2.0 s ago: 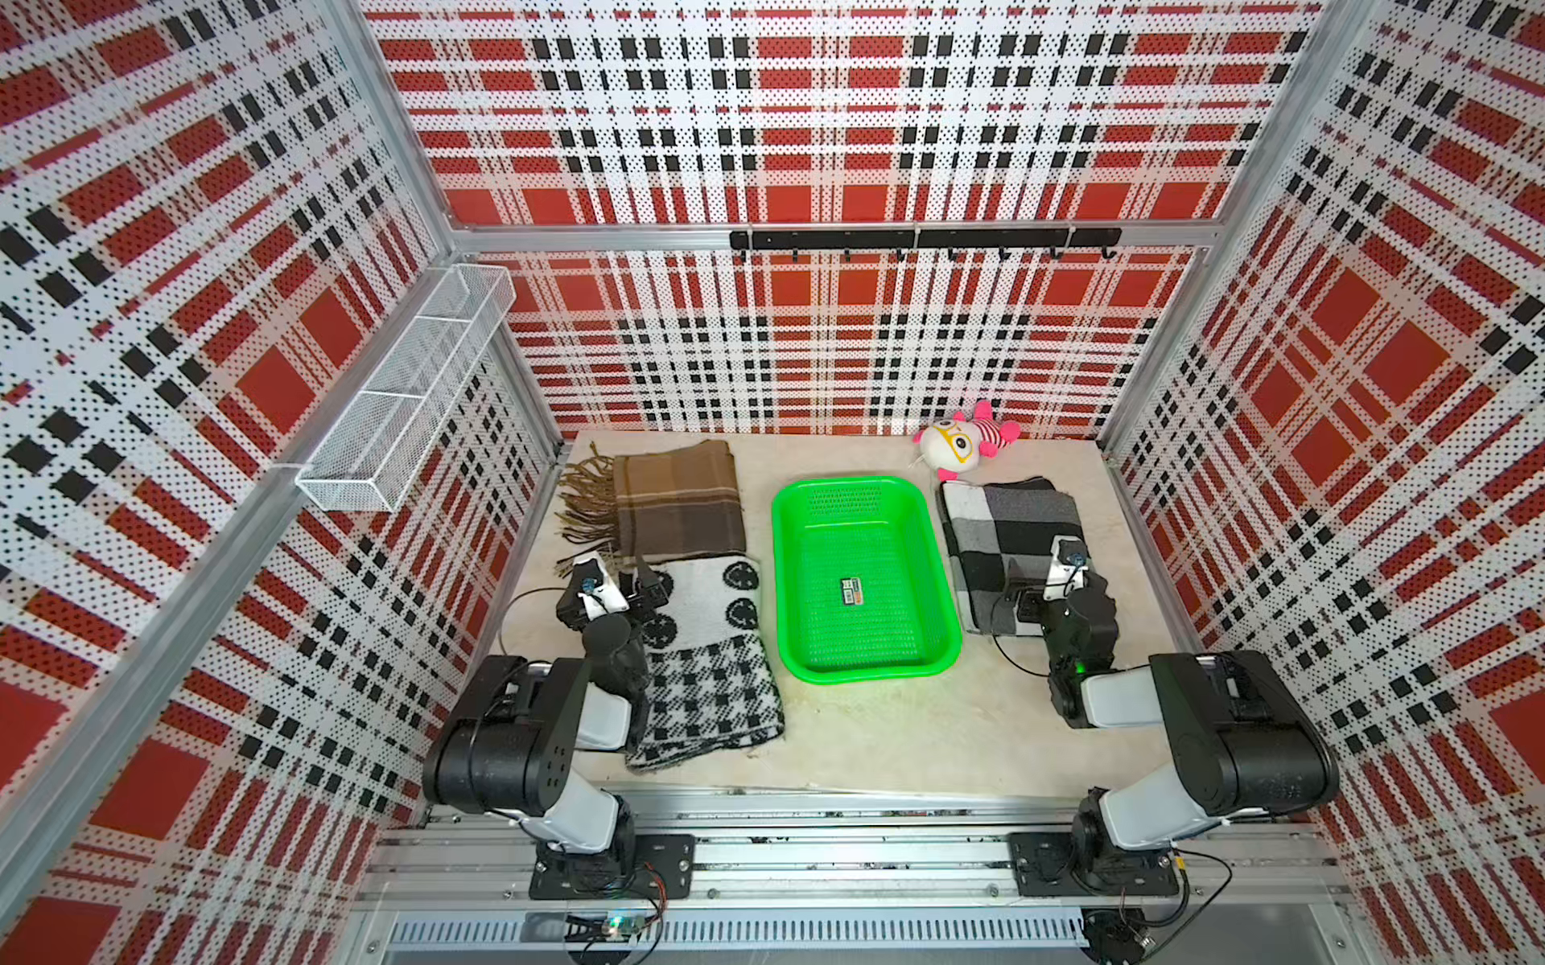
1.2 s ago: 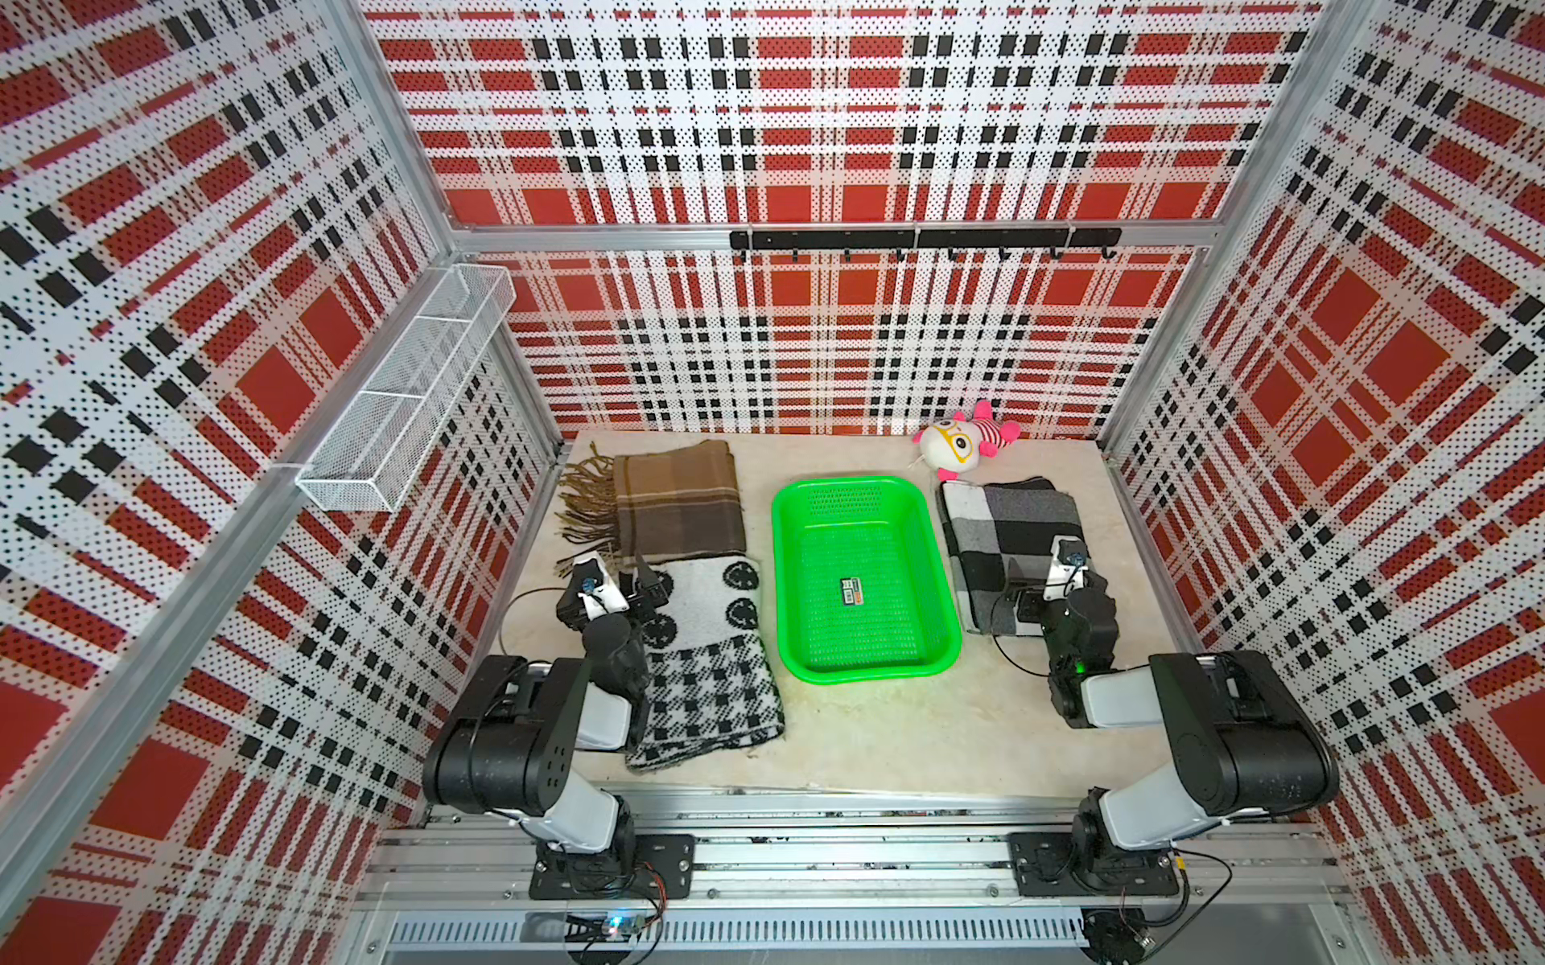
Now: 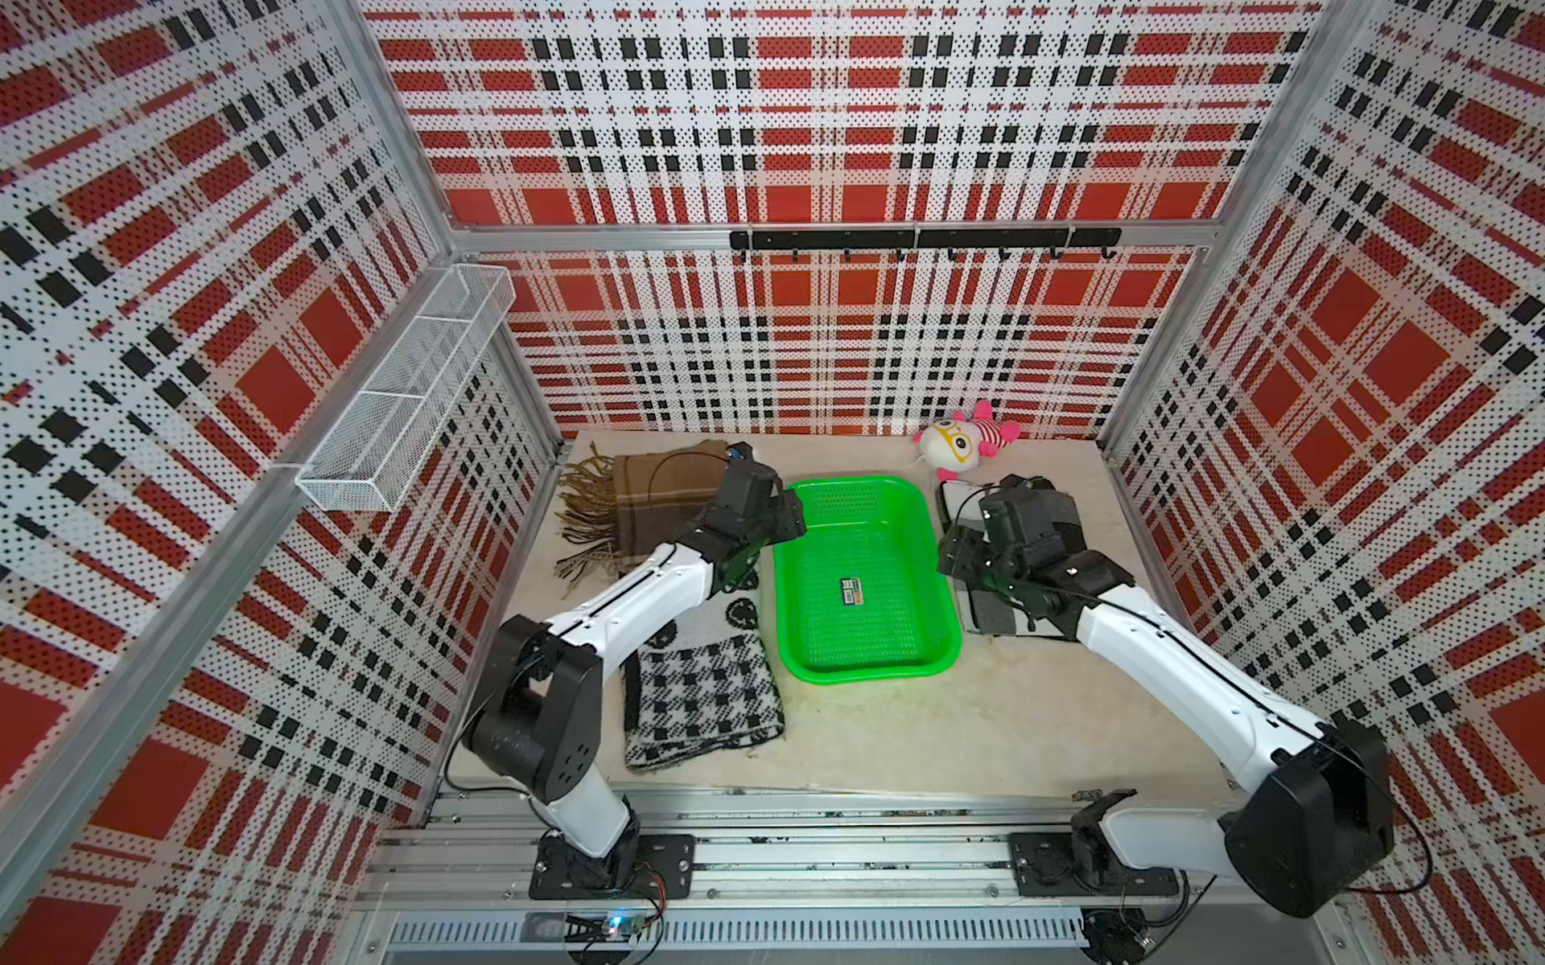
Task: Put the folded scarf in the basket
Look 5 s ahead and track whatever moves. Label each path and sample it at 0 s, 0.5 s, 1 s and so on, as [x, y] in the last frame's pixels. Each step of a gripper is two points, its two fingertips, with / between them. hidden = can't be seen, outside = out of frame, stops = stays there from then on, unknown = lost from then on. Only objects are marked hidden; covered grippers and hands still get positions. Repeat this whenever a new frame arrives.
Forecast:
green plastic basket: [862, 577] [858, 577] [857, 577] [851, 553] [840, 533] [842, 520] [847, 511] [838, 524] stops
robot's left gripper: [761, 514]/[799, 504] [775, 551]/[811, 540] [743, 549]/[779, 535] [717, 568]/[753, 551] [706, 573]/[742, 554] [701, 572]/[736, 548] [743, 582]/[781, 555] [771, 599]/[807, 568] [794, 602]/[830, 563] [715, 572]/[749, 540] [692, 608]/[727, 580]
robot's right gripper: [944, 544]/[986, 558] [937, 541]/[973, 549] [915, 566]/[947, 573] [911, 567]/[917, 570] [893, 560]/[898, 565] [883, 557]/[887, 563] [880, 552]/[883, 559] [872, 559]/[880, 575] [868, 502]/[903, 534] [914, 440]/[954, 446] [913, 479]/[941, 477]

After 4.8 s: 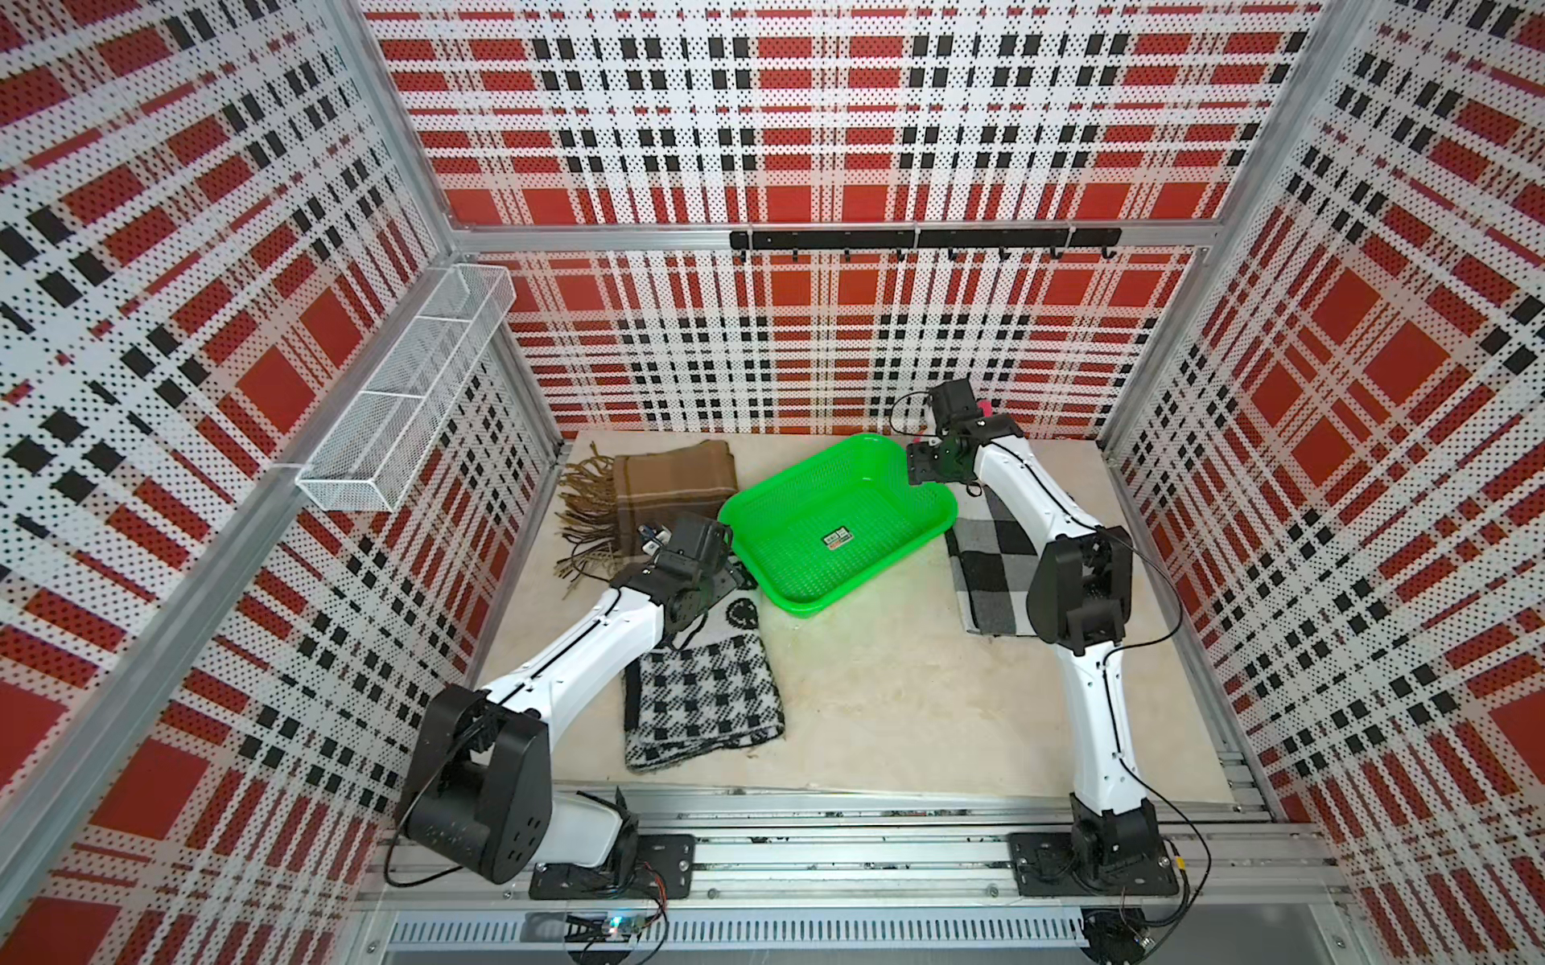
black and white smiley houndstooth scarf: [700, 661] [700, 661] [700, 661] [700, 661] [700, 661] [697, 662] [695, 649] [692, 644] [718, 653] [758, 658] [772, 656]
robot's left gripper: [691, 600]/[726, 571] [693, 609]/[727, 582] [695, 617]/[727, 593] [692, 609]/[722, 586] [641, 604]/[670, 577] [633, 621]/[654, 602] [624, 638]/[631, 629] [613, 591]/[626, 574] [677, 623]/[690, 612] [740, 641]/[759, 626] [664, 627]/[702, 596]
robot's right gripper: [911, 471]/[947, 468] [923, 494]/[941, 492] [930, 523]/[942, 523] [931, 543]/[970, 542] [873, 564]/[920, 564] [735, 707]/[765, 692] [747, 644]/[767, 635] [760, 642]/[803, 631] [747, 680]/[782, 684] [844, 651]/[879, 660] [845, 666]/[891, 680]

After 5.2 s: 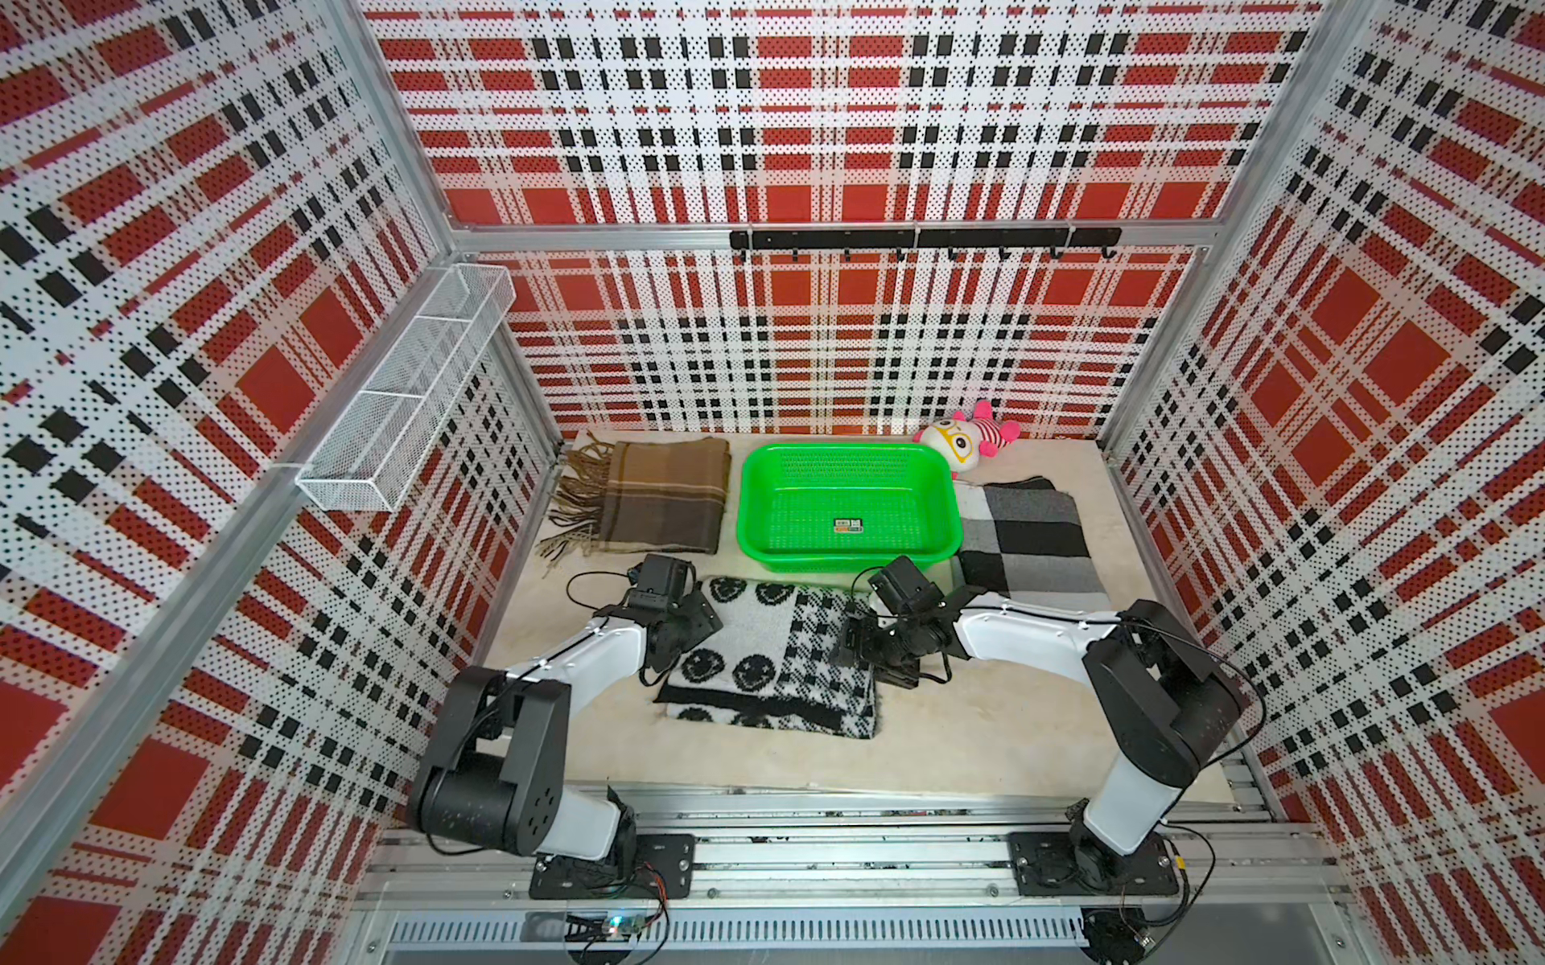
black and white smiley houndstooth scarf: [772, 656] [785, 656] [794, 651] [801, 603] [830, 494] [846, 492] [842, 503] stops
robot's left gripper: [676, 646]/[713, 619] [727, 643]/[731, 639] [744, 625]/[747, 623] [749, 569]/[752, 566] [772, 456]/[775, 453] [793, 468]/[796, 466] [787, 493]/[790, 491] [785, 508]/[788, 506] [776, 497]/[807, 473] [706, 460]/[724, 441] [653, 496]/[668, 481]
robot's right gripper: [830, 663]/[872, 679] [844, 673]/[848, 675] [838, 667]/[843, 669] [840, 607]/[845, 608] [887, 490]/[891, 492] [898, 494]/[902, 496] [896, 519]/[900, 520] [898, 520]/[903, 522] [894, 510]/[925, 521] [907, 492]/[930, 500] [884, 534]/[905, 539]

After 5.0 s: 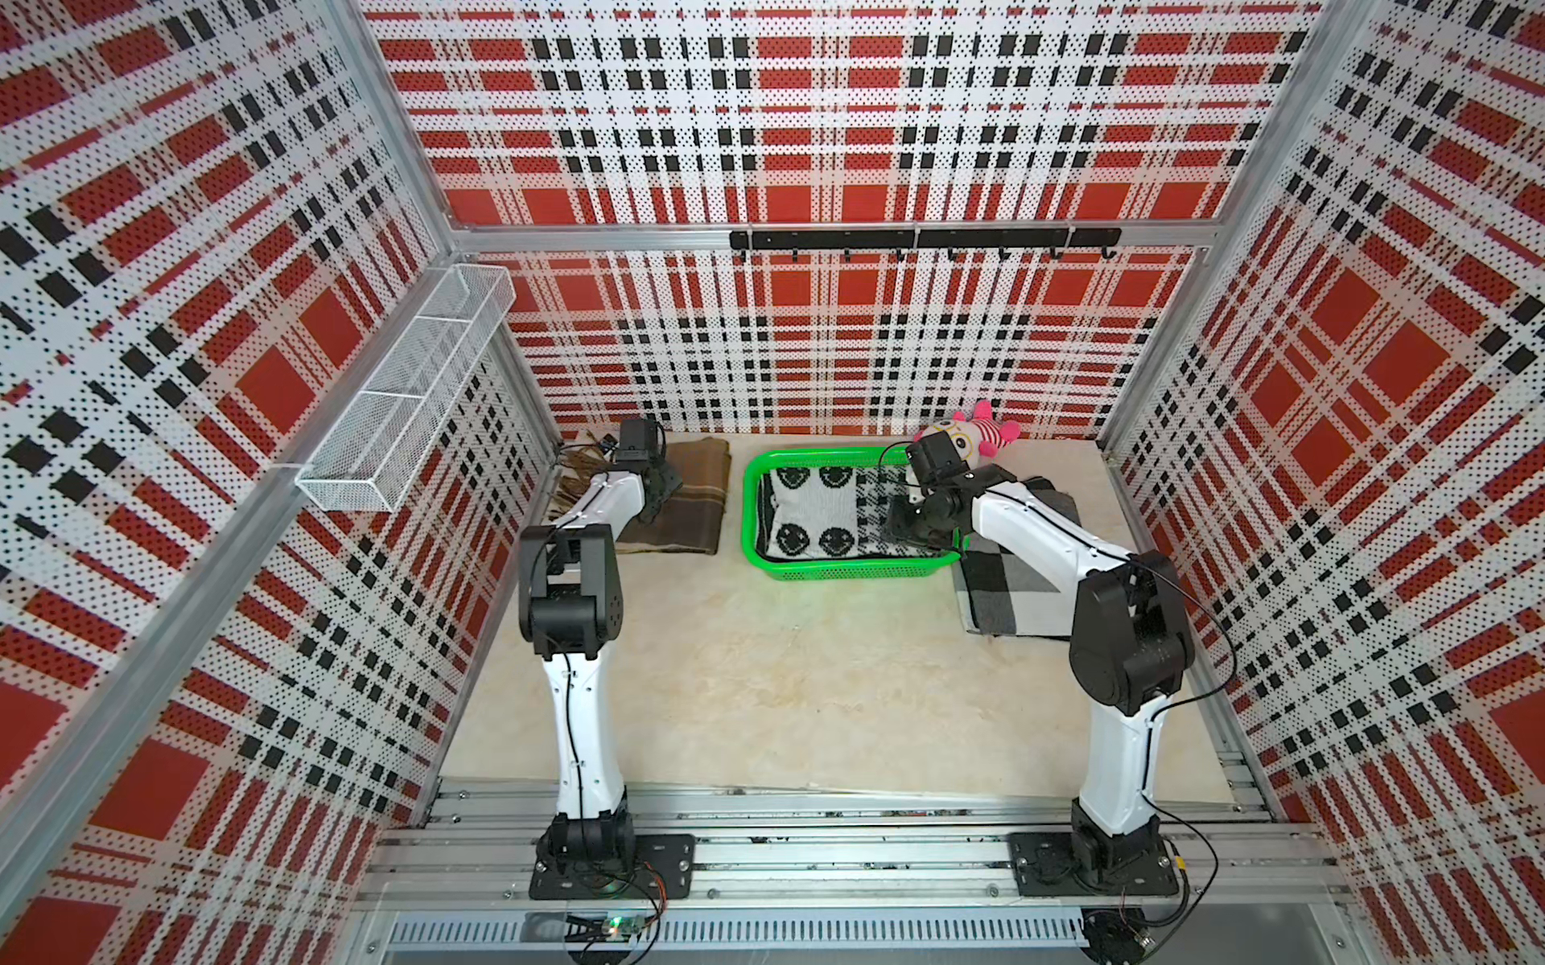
green plastic basket: [855, 511] [855, 511] [857, 533] [862, 543] [862, 543] [847, 581] [842, 611] [842, 613] [844, 605] [850, 569] [853, 556]
black and white smiley houndstooth scarf: [847, 511] [847, 511] [852, 533] [857, 545] [857, 545] [845, 584] [838, 616] [838, 618] [839, 609] [843, 571] [848, 558]
brown plaid fringed scarf: [645, 497] [642, 509] [661, 569] [683, 601] [683, 601] [669, 620] stops
robot's left gripper: [653, 496]/[668, 481] [654, 523]/[668, 508] [680, 584]/[692, 568] [708, 594]/[721, 576] [666, 567]/[681, 550] [652, 602]/[666, 585] [645, 609]/[657, 591] [653, 576]/[671, 554] [669, 565]/[690, 544] [639, 586]/[659, 565] [633, 593]/[650, 575]
robot's right gripper: [884, 534]/[905, 539] [873, 536]/[896, 542] [869, 583]/[893, 587] [863, 576]/[895, 581] [791, 563]/[821, 564] [742, 626]/[776, 632] [729, 659]/[764, 671] [778, 615]/[813, 623] [836, 569]/[866, 578] [837, 496]/[862, 506] [767, 567]/[798, 566]

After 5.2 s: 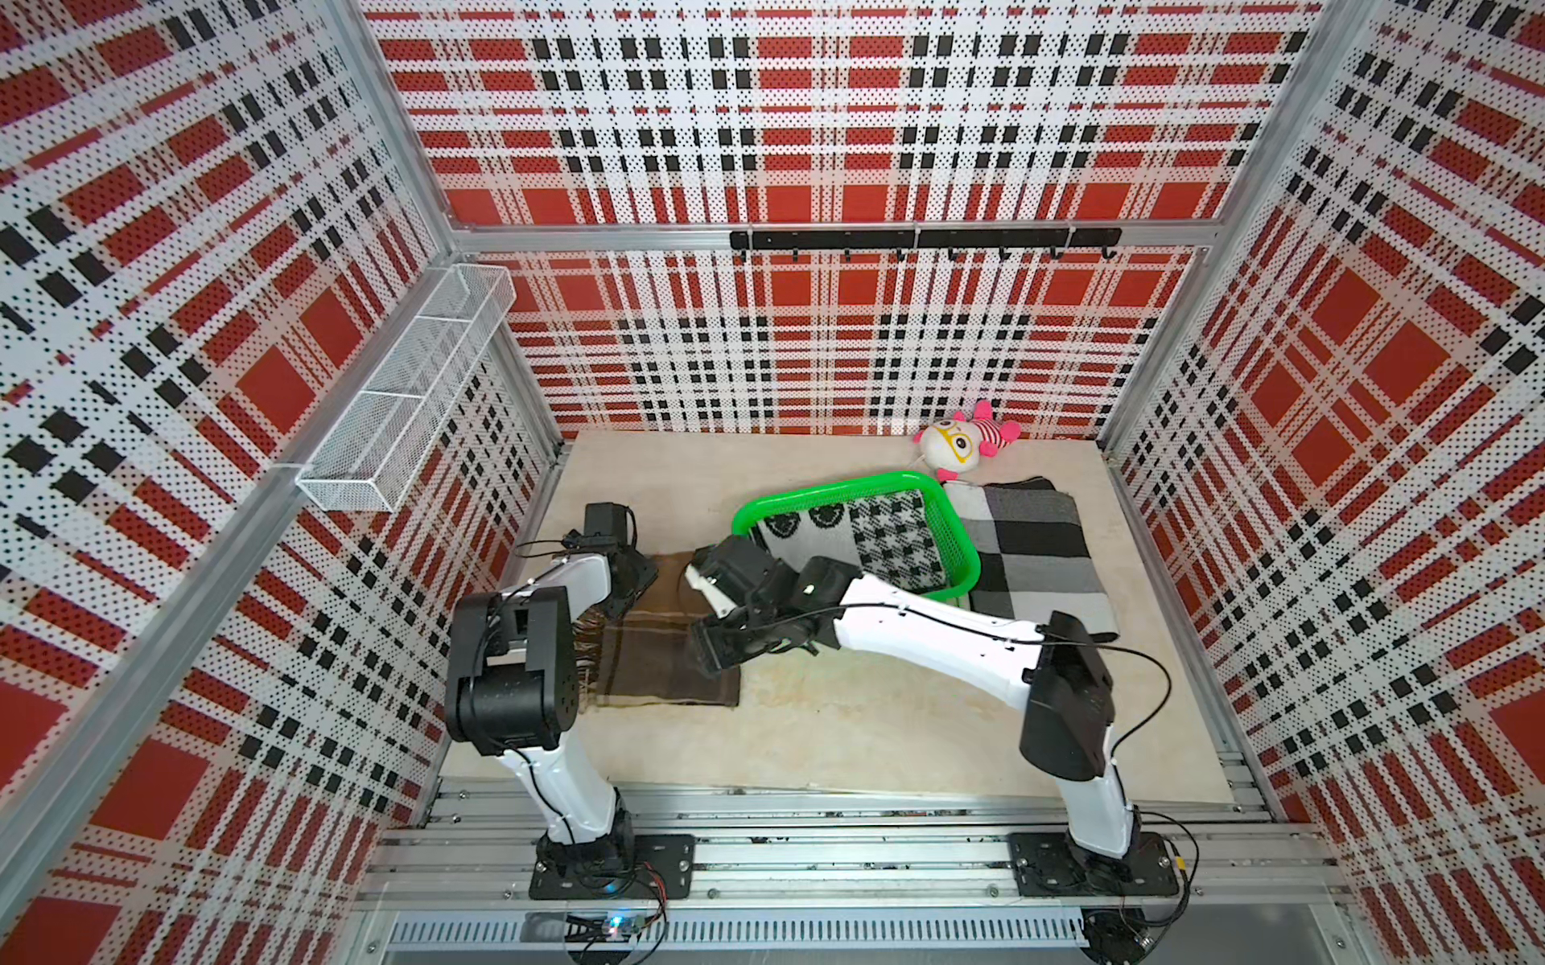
brown plaid fringed scarf: [659, 627] [648, 630] [641, 627] [637, 622] [641, 624] [647, 626] [648, 625] [650, 625] [652, 619] [664, 581] [736, 499]
robot's left gripper: [628, 597]/[643, 579] [603, 609]/[616, 590] [600, 619]/[615, 594] [570, 559]/[599, 530] [582, 597]/[606, 570] [576, 608]/[604, 572] [595, 604]/[624, 574] [620, 597]/[623, 593] [617, 582]/[619, 579] [614, 548]/[616, 544] [690, 456]/[692, 452]
robot's right gripper: [690, 655]/[721, 643] [677, 672]/[706, 661] [686, 608]/[715, 602] [673, 645]/[715, 650] [672, 659]/[715, 675] [690, 613]/[726, 626] [691, 616]/[727, 627] [704, 623]/[709, 625] [703, 617]/[706, 617] [697, 564]/[700, 565] [773, 487]/[776, 488]

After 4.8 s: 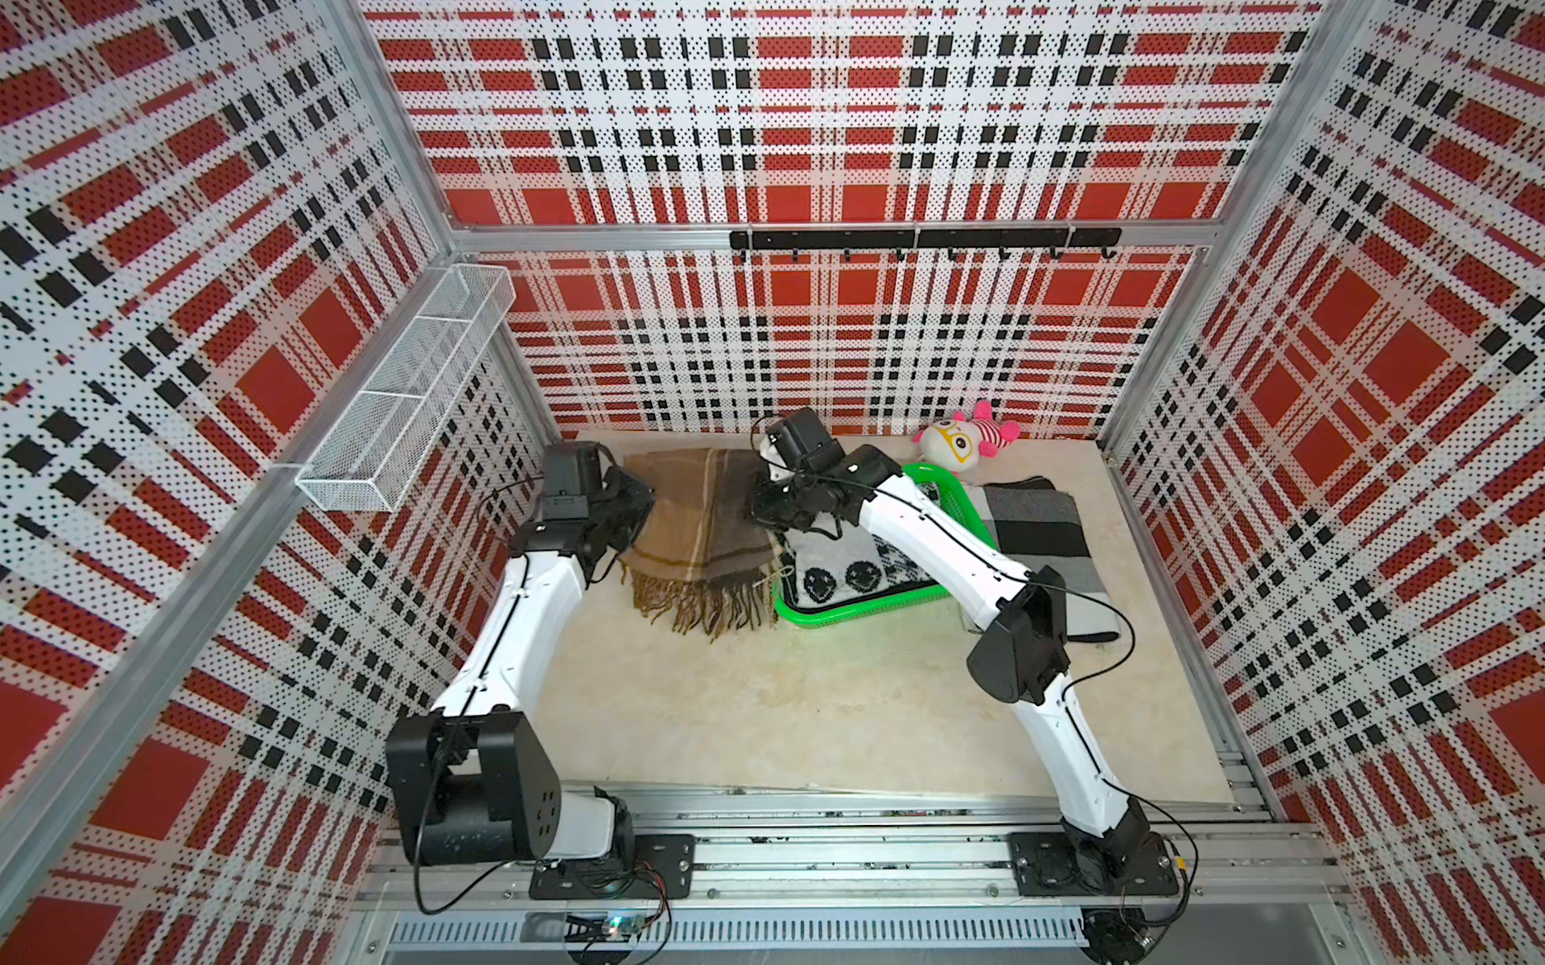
green plastic basket: [874, 543] [874, 543] [874, 543] [874, 543] [874, 543] [874, 543] [874, 543] [873, 543] [852, 543] [732, 550] [715, 552]
black and white smiley houndstooth scarf: [867, 545] [867, 545] [867, 545] [867, 545] [867, 545] [867, 545] [867, 545] [865, 545] [847, 545] [727, 552] [710, 554]
brown plaid fringed scarf: [703, 531] [804, 462] [871, 467] [888, 509] [886, 518] [886, 531] [884, 538] [882, 538] [862, 538] [741, 543] [725, 545]
robot's left gripper: [651, 495]/[653, 491] [794, 405]/[796, 402] [856, 447]/[858, 444] [847, 500]/[850, 497] [842, 511]/[846, 508] [828, 533]/[830, 530] [803, 552]/[817, 540] [782, 554]/[798, 542] [760, 551]/[776, 539] [644, 558]/[658, 545] [619, 532]/[642, 512]
robot's right gripper: [741, 516]/[744, 517] [854, 438]/[857, 439] [916, 460]/[918, 461] [926, 493]/[929, 494] [924, 511]/[927, 512] [921, 524]/[924, 524] [916, 531]/[938, 534] [925, 533]/[957, 536] [918, 515]/[961, 523] [978, 500]/[1012, 522] [931, 500]/[959, 518]

